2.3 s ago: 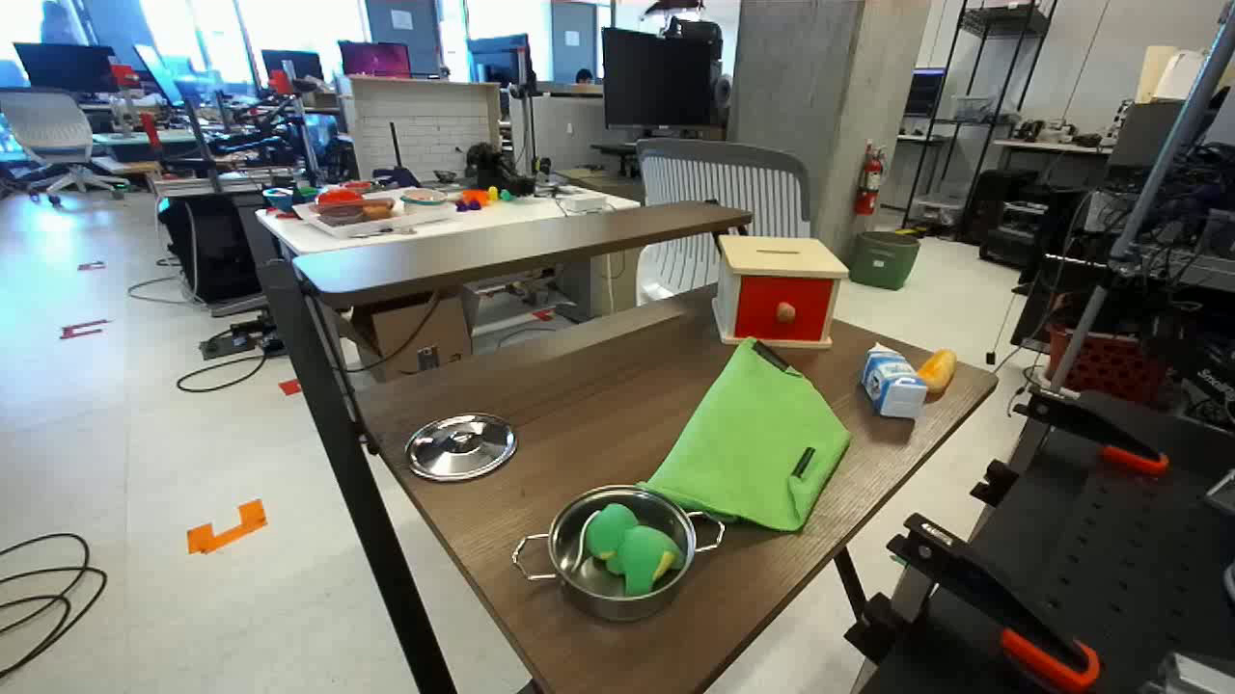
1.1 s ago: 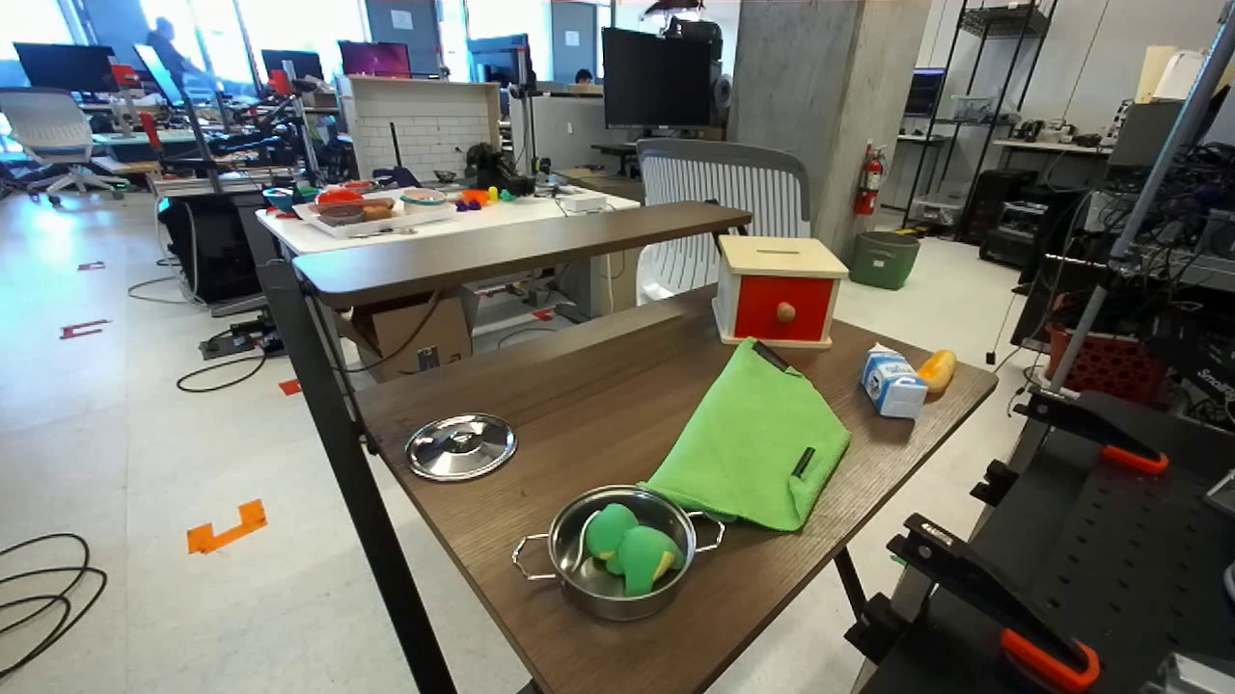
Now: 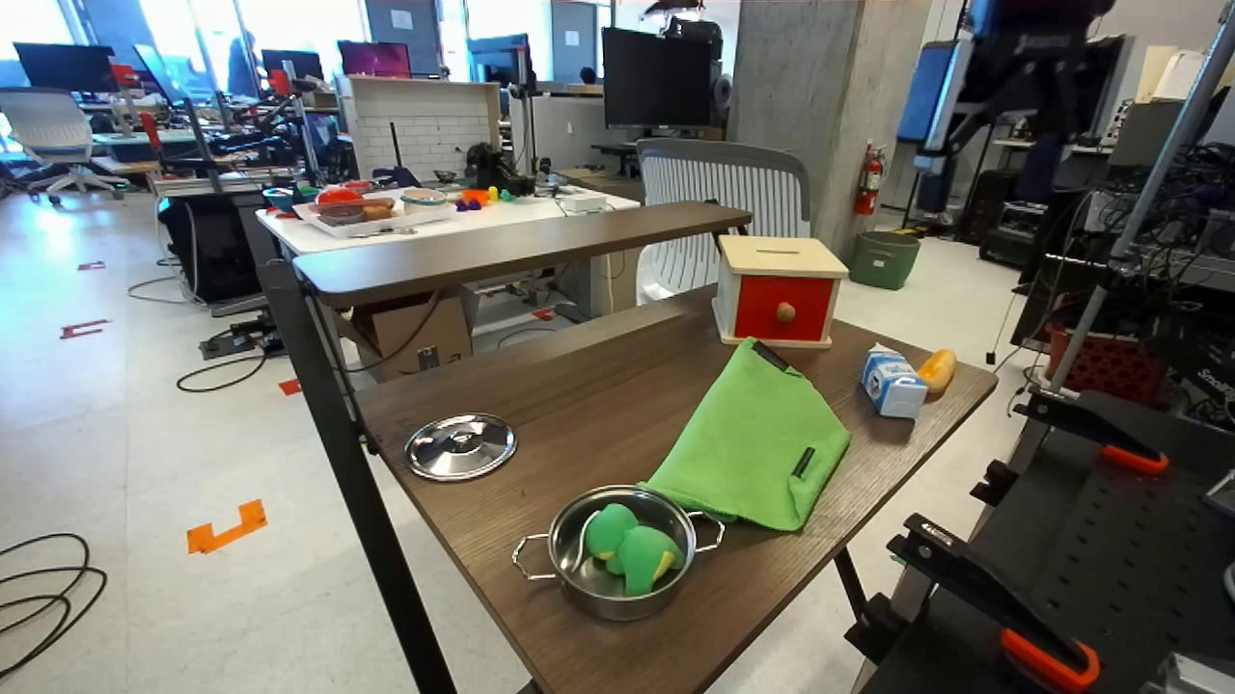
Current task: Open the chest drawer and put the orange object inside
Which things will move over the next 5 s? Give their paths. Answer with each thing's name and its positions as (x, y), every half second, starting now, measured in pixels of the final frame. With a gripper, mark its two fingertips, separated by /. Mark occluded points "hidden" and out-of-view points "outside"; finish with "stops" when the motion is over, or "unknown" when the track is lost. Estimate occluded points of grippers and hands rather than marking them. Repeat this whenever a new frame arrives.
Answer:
gripper: (1031, 197)/(938, 210) (863, 268)/(781, 279) (804, 306)/(734, 315) (814, 297)/(746, 301) (818, 304)/(749, 306) (826, 317)/(756, 318) (825, 319)/(755, 318) (801, 323)/(765, 323) (795, 325)/(775, 325) (799, 327)/(779, 327) (807, 334)/(787, 335)

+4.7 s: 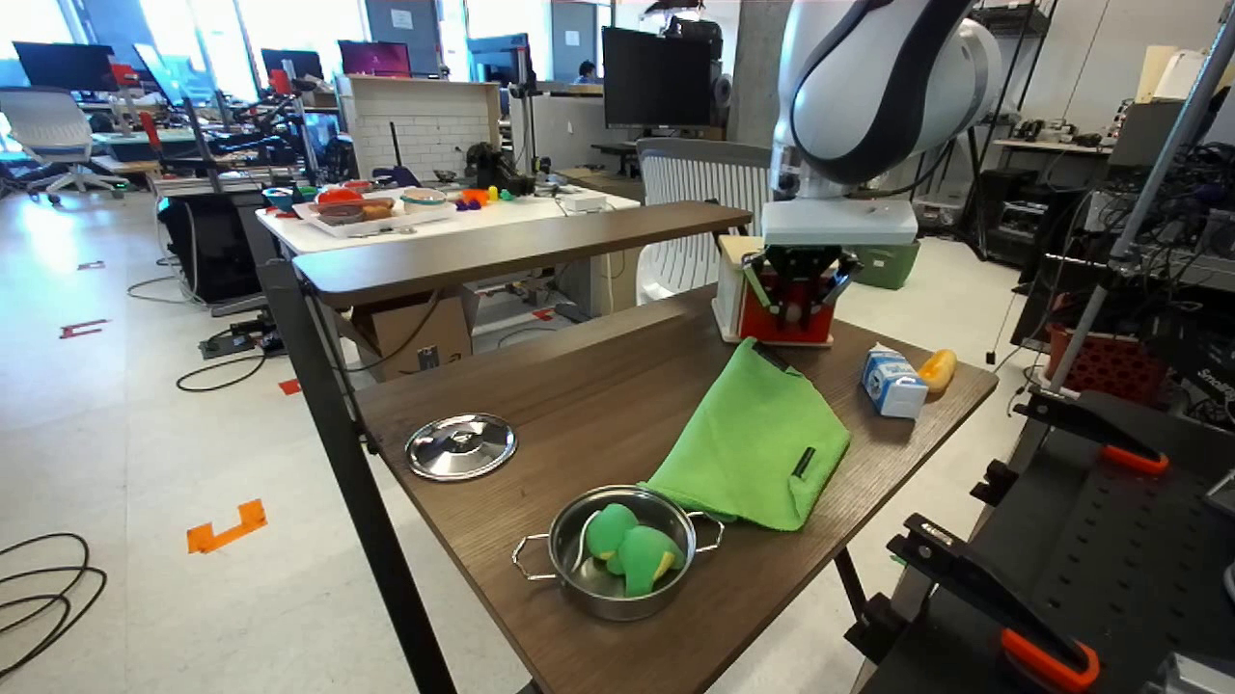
wooden drawer with red front: (783, 305) (789, 312) (795, 318) (799, 322) (807, 347) stops
green cloth: (753, 445) (753, 445) (753, 447) (753, 449) (754, 465) stops
gripper: (801, 328)/(781, 329) (811, 337)/(790, 338) (820, 347)/(799, 348) (827, 352)/(806, 354) (845, 388)/(823, 390) (885, 409)/(821, 420) (941, 360)/(858, 379) (1015, 290)/(929, 302) (1043, 340)/(952, 340) (1011, 376)/(929, 370) (981, 384)/(926, 379)

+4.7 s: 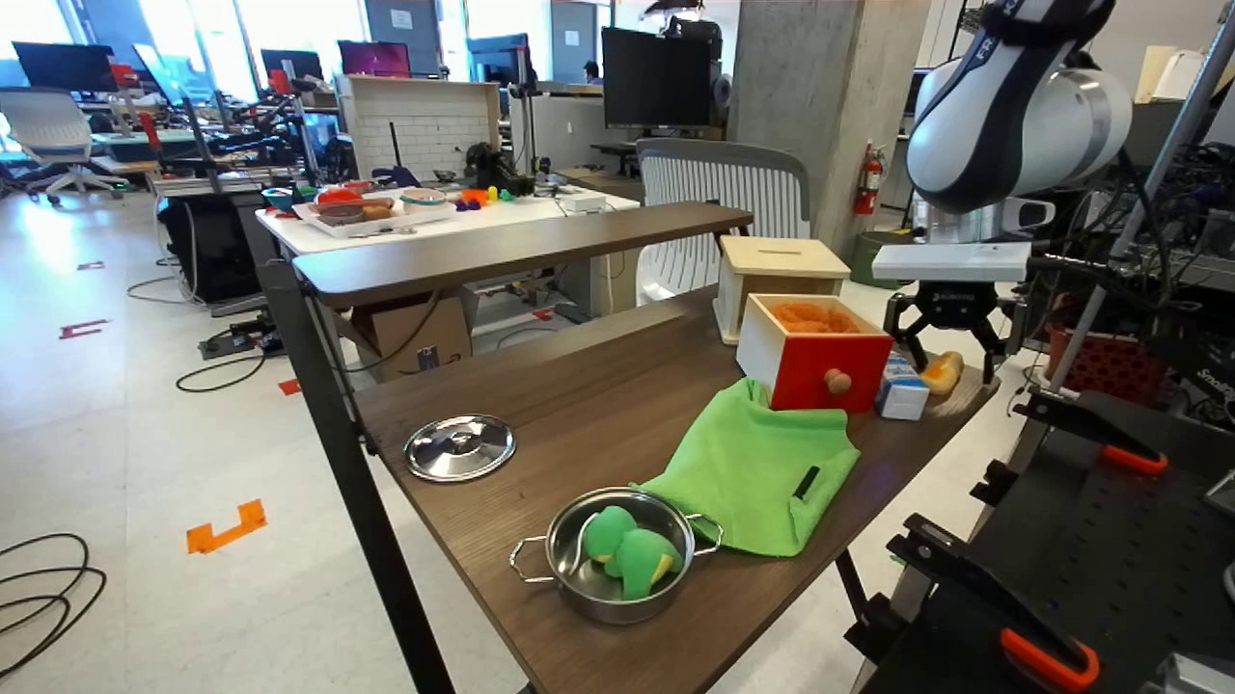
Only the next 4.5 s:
orange toy bread: (942, 374) (942, 344) (942, 314) (938, 285) (874, 277) (811, 269) (804, 287) (801, 307) (799, 314) (800, 319)
gripper: (989, 382)/(923, 375) (978, 383)/(933, 379) (965, 359)/(933, 356) (962, 289)/(929, 286) (887, 259)/(855, 253) (828, 282)/(793, 275) (830, 305)/(794, 298) (819, 319)/(785, 313) (818, 324)/(786, 318) (838, 317)/(770, 306)

